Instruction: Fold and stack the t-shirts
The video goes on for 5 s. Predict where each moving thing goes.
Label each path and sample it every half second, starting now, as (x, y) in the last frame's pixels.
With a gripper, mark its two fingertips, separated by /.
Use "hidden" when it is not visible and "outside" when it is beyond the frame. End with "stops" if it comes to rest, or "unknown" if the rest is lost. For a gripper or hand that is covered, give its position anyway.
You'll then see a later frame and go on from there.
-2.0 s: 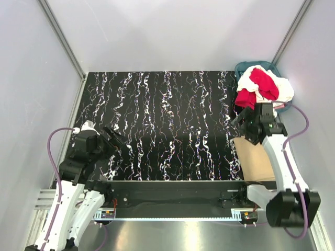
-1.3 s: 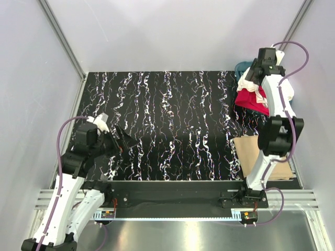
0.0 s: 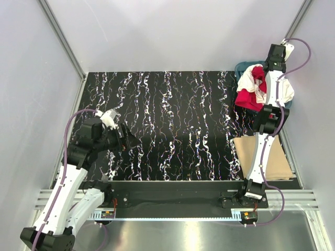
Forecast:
red t-shirt: (256, 88) (271, 71) (272, 61) (295, 30) (246, 80) (195, 137) (196, 143) (198, 144) (197, 142) (187, 127) (178, 111)
robot's left gripper: (128, 144)/(140, 142) (129, 145)/(142, 143) (129, 144)/(142, 142) (131, 143)/(142, 139) (125, 136)/(135, 132) (136, 139)/(147, 134) (156, 148)/(165, 145) (163, 136)/(168, 131) (167, 129)/(167, 128) (154, 79)/(154, 79) (130, 98)/(130, 98)
robot's right gripper: (273, 71)/(273, 71) (302, 27)/(302, 27) (309, 15)/(309, 15) outside (215, 54)/(215, 54) (200, 143)/(200, 143) (209, 160)/(209, 160) (212, 158)/(212, 158) (213, 156)/(213, 156) (220, 112)/(220, 112) (215, 121)/(217, 122)

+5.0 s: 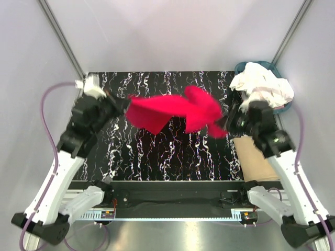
red t-shirt: (177, 110) (174, 135) (174, 135) (174, 135) (175, 134) (175, 134) (175, 134) (175, 134) (176, 134) (171, 116) (164, 99)
robot's left gripper: (130, 99)/(130, 98) (117, 146)/(127, 140) (123, 142)/(133, 136) (119, 141)/(129, 135) (118, 131)/(124, 126) (119, 133)/(126, 128) (121, 132)/(126, 127) (122, 129)/(122, 129) (121, 119)/(121, 119) (114, 98)/(114, 98) (88, 47)/(88, 47)
robot's right gripper: (214, 122)/(216, 122) (207, 159)/(216, 165) (205, 150)/(217, 155) (204, 151)/(216, 156) (206, 134)/(217, 139) (212, 140)/(225, 146) (212, 148)/(223, 153) (209, 153)/(218, 158) (208, 152)/(216, 156) (208, 127)/(208, 127) (218, 67)/(218, 67)

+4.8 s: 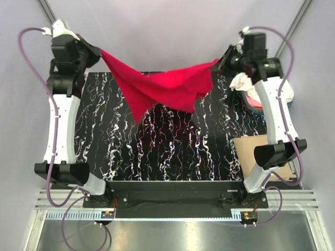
red t-shirt: (161, 87) (170, 123) (170, 139) (170, 141) (171, 142) (170, 132) (170, 121) stops
robot's left gripper: (98, 48)/(98, 48) (98, 112)/(98, 112) (109, 149)/(109, 149) (99, 156)/(108, 147) (120, 129)/(129, 124) (134, 126)/(142, 121) (127, 114)/(133, 107) (117, 117)/(124, 113) (126, 136)/(132, 131) (125, 137)/(130, 133) (125, 141)/(128, 138)
robot's right gripper: (211, 70)/(211, 70) (215, 139)/(215, 139) (213, 155)/(213, 155) (213, 160)/(218, 164) (212, 135)/(220, 139) (208, 130)/(215, 133) (200, 98)/(207, 101) (204, 107)/(214, 111) (216, 145)/(225, 150) (218, 148)/(223, 152) (215, 149)/(220, 153)

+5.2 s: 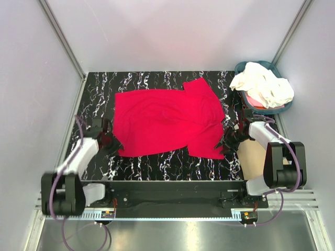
robot's left gripper: (119, 153)/(123, 149) (120, 142)/(125, 138) (128, 123)/(132, 120) (127, 115)/(131, 112) (125, 120)/(130, 117) (126, 142)/(130, 139) (121, 144)/(125, 141) (115, 140)/(119, 137) (119, 135)/(125, 132) (125, 139)/(131, 135) (125, 138)/(132, 133)
robot's right gripper: (215, 148)/(220, 152) (218, 147)/(223, 151) (218, 148)/(218, 148) (219, 161)/(219, 161) (224, 122)/(224, 122) (222, 102)/(222, 102) (216, 100)/(216, 100) (213, 90)/(213, 90) (215, 98)/(217, 98) (207, 144)/(207, 144) (207, 149)/(208, 150)

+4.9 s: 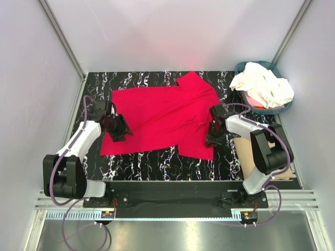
red t-shirt: (163, 118) (165, 121) (165, 121) (166, 122) (168, 125) (170, 128) (170, 128) (169, 126) (165, 121) stops
robot's left gripper: (126, 139)/(133, 134) (123, 131)/(130, 127) (124, 128)/(132, 124) (125, 128)/(132, 124) (125, 126)/(133, 121) (128, 111)/(135, 106) (131, 102)/(131, 102) (131, 101)/(131, 101) (122, 96)/(122, 96) (118, 94)/(122, 89) (114, 120)/(121, 115)
robot's right gripper: (206, 146)/(208, 147) (212, 166)/(214, 167) (204, 141)/(209, 142) (200, 144)/(207, 146) (202, 159)/(211, 160) (203, 113)/(213, 116) (208, 94)/(208, 94) (206, 99)/(206, 99) (200, 93)/(200, 93) (196, 93)/(203, 97) (199, 118)/(208, 121)

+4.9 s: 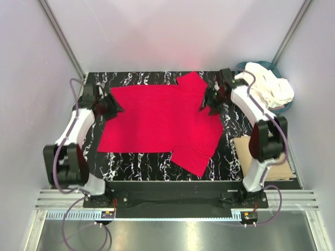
robot's left gripper: (117, 115)/(123, 110) (98, 148)/(103, 140) (96, 153)/(100, 146) (98, 155)/(101, 150) (98, 153)/(100, 150) (97, 153)/(100, 148) (98, 151)/(98, 151) stops
robot's right gripper: (199, 111)/(208, 115) (201, 153)/(208, 157) (200, 153)/(207, 158) (200, 155)/(207, 160) (201, 161)/(208, 167) (200, 159)/(206, 165) (200, 160)/(207, 167) (202, 164)/(207, 169) (201, 171)/(205, 176) (200, 174)/(201, 174) (204, 172)/(204, 172)

